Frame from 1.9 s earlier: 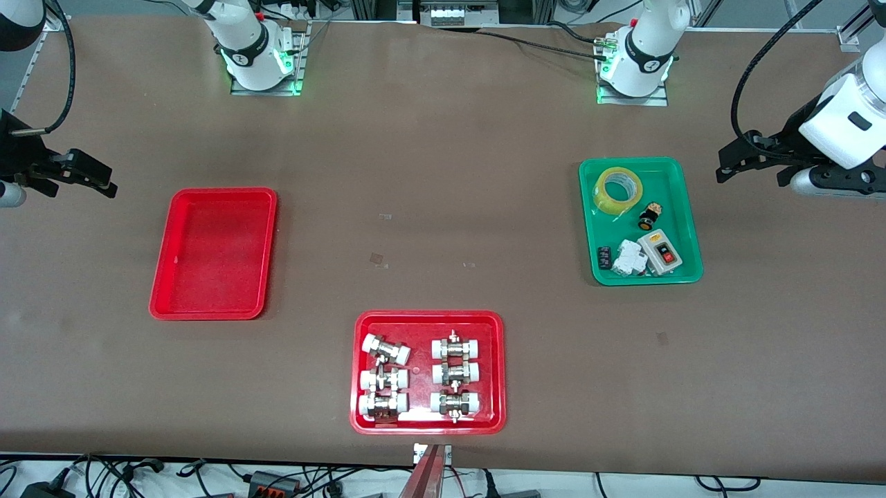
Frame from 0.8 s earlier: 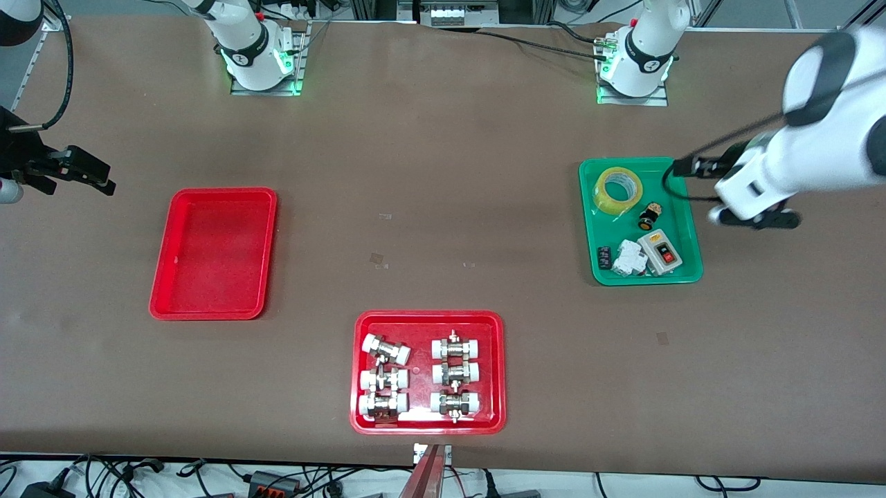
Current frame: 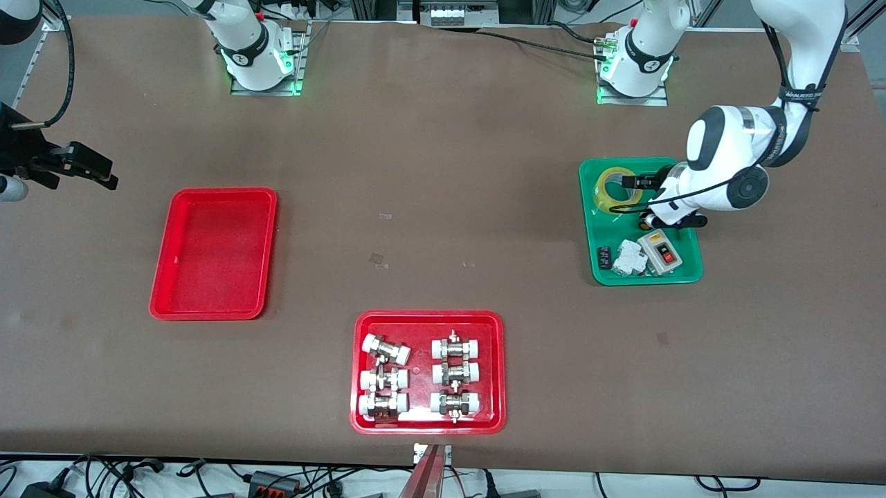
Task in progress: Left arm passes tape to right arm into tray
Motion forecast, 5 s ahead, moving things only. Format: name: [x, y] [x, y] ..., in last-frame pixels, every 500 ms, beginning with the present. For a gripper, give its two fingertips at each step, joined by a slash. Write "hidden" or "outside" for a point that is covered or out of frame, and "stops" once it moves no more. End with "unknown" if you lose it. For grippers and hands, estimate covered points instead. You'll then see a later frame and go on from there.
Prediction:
yellow tape roll: [617, 190] [617, 190] [616, 188] [615, 186] [596, 177] [568, 165] [541, 153] [470, 133] [446, 140] stops
robot's left gripper: [625, 181]/[660, 180] [621, 182]/[651, 181] [627, 182]/[641, 181] [628, 182]/[638, 182] [628, 186]/[636, 186] [635, 191]/[644, 191] [564, 154]/[572, 155] [487, 126]/[495, 128] [463, 136]/[471, 136] stops
robot's right gripper: [58, 184]/[114, 185] [54, 189]/[110, 191] [55, 195]/[110, 196] [61, 198]/[115, 199] [65, 198]/[120, 199] [126, 200]/[179, 193] [181, 206]/[227, 197] [226, 205]/[262, 192] [302, 184]/[333, 166] [364, 152]/[397, 135] [408, 154]/[444, 137]

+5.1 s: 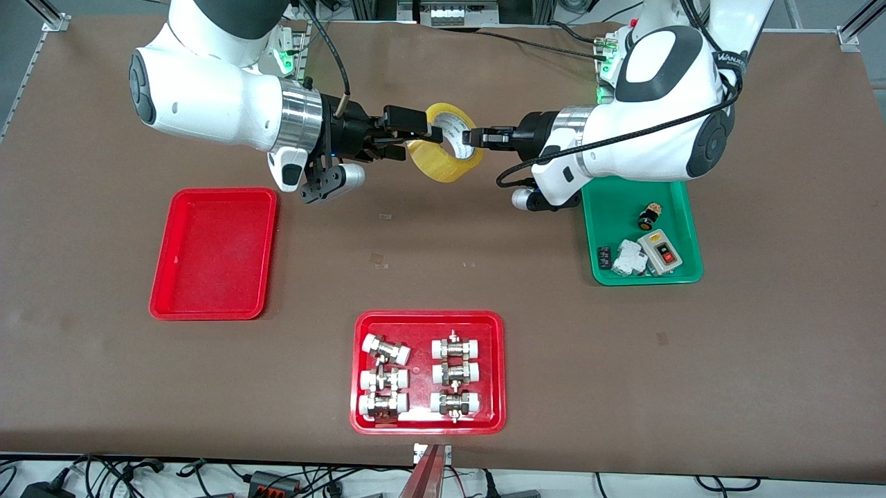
yellow tape roll: [446, 142] [446, 143] [447, 144] [447, 144] [447, 144] [446, 149] [355, 213] [254, 264] [227, 263] [225, 254] [224, 250]
robot's left gripper: [463, 138]/[472, 139] [463, 138]/[472, 139] [464, 139]/[473, 140] [465, 140]/[474, 140] [465, 140]/[474, 140] [476, 134]/[507, 135] [589, 166]/[632, 172] [662, 186]/[711, 189] [720, 166]/[773, 169] [708, 159]/[764, 163] [709, 171]/[765, 174]
robot's right gripper: [409, 154]/[444, 137] [411, 154]/[447, 137] [413, 153]/[448, 136] [425, 150]/[446, 139] [425, 150]/[446, 139] [424, 154]/[445, 143] [361, 210]/[379, 206] [232, 256]/[240, 257] [210, 258]/[215, 255] [211, 247]/[216, 243] [208, 242]/[213, 239]

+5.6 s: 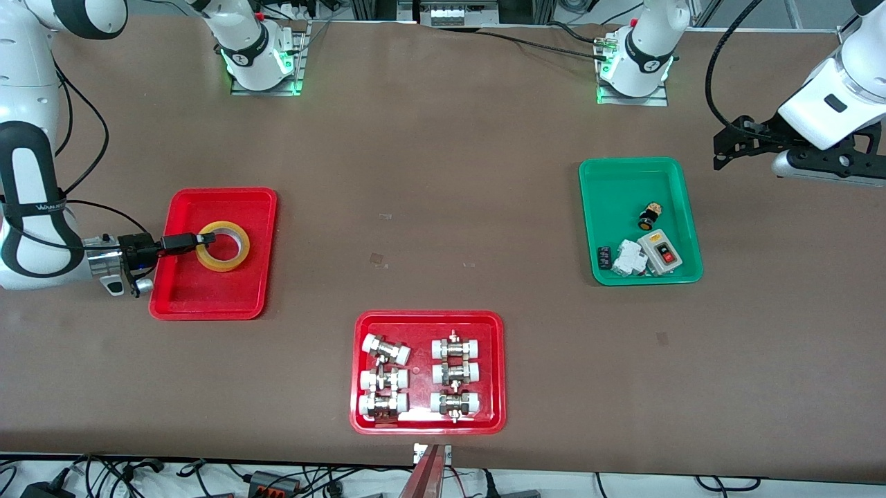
robot's right gripper: [207, 242]/[214, 237] [191, 249]/[208, 239] [138, 251]/[165, 239] [128, 245]/[169, 242] [68, 237]/[123, 237] [47, 243]/[104, 247] [24, 248]/[84, 250] [42, 221]/[99, 222] [58, 186]/[113, 188] stops

